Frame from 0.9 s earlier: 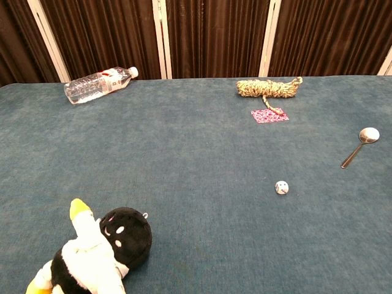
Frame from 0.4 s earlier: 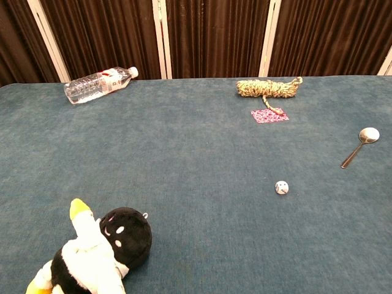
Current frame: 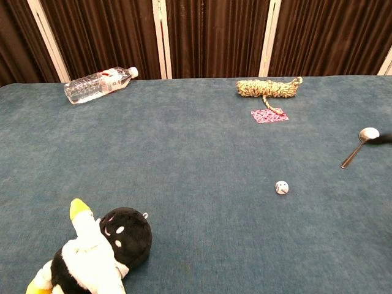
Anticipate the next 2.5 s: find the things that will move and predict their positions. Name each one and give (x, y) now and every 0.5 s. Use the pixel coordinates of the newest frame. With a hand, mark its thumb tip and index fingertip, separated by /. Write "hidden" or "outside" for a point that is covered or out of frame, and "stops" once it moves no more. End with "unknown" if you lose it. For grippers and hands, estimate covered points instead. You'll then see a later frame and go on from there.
five-fingered robot hand: (391, 187)/(366, 142) (391, 218)/(311, 177) (368, 220)/(292, 180) (351, 223)/(279, 184) (359, 222)/(287, 182) (374, 215)/(303, 177)

